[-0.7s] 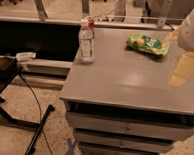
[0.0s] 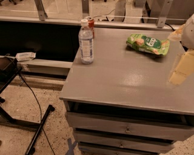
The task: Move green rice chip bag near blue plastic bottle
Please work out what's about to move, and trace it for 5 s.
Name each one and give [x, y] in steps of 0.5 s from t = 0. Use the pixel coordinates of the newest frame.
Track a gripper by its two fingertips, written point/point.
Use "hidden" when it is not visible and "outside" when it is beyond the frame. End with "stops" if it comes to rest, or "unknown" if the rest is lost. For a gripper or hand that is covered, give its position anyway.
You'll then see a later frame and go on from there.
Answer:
green rice chip bag: [148, 44] [148, 44] [148, 44] [148, 44] [148, 44] [148, 44] [146, 42] [144, 42] [145, 39] [144, 39] [137, 43]
robot gripper: [172, 86]/[169, 38] [160, 73]/[160, 31] [148, 60]/[152, 24] [138, 52]/[146, 21] [140, 54]/[147, 27] [144, 54]/[150, 32] [145, 49]/[148, 39] [145, 46]/[147, 40] [147, 40]/[149, 36] [148, 37]/[150, 33] [141, 42]/[143, 38]

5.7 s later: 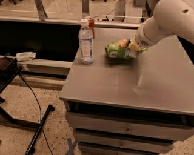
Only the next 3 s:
green rice chip bag: [125, 49] [121, 49] [120, 49] [120, 50] [120, 52] stops
robot gripper: [129, 48]/[131, 44] [125, 47]/[127, 43] [123, 47]/[125, 43] [122, 47]/[125, 43] [120, 54]/[126, 41] [125, 57]/[138, 31] [145, 49]/[167, 9]

